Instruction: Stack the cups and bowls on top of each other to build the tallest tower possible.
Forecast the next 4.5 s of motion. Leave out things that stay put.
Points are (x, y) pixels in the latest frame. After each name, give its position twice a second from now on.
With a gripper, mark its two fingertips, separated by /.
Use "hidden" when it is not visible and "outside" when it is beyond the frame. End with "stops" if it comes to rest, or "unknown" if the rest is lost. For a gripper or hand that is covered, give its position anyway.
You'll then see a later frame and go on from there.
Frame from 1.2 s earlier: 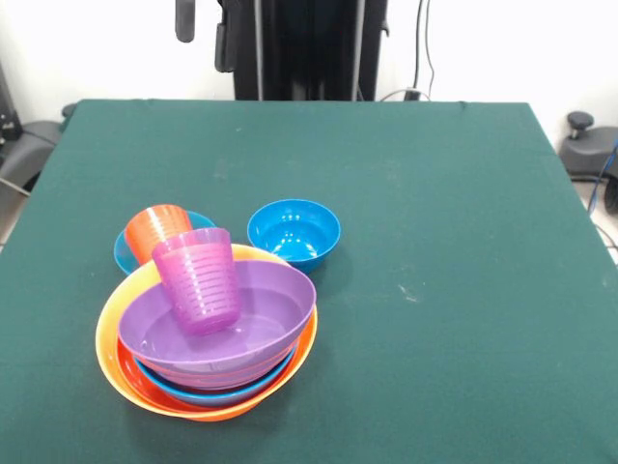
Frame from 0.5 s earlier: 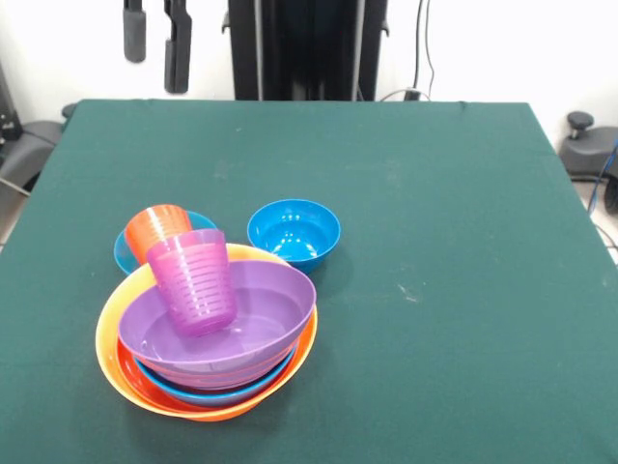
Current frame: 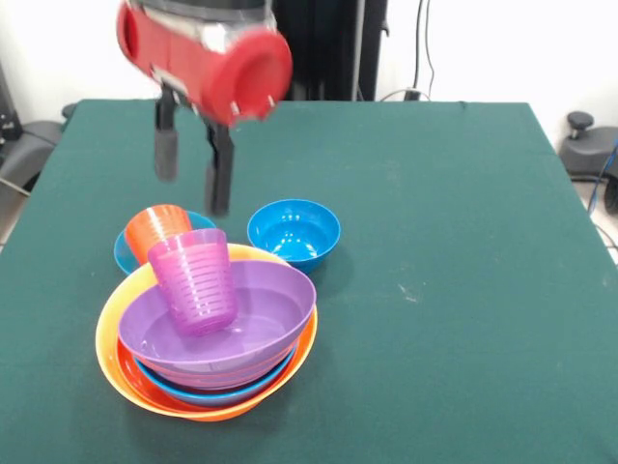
purple plastic cup: (193, 282) (193, 282) (193, 282) (194, 282) (194, 281) (194, 281) (195, 282) (195, 286) (201, 294) (216, 297)
purple bowl: (217, 320) (217, 320) (217, 320) (217, 320) (217, 320) (217, 320) (218, 322) (220, 331) (222, 332) (217, 327)
gripper: (209, 209)/(173, 182) (243, 309)/(205, 281) (231, 318)/(195, 289) (240, 325)/(204, 296) (258, 380)/(220, 356) (266, 384)/(225, 363) (289, 381)/(248, 362) (328, 407)/(285, 389) (322, 431)/(281, 413) (319, 418)/(277, 400)

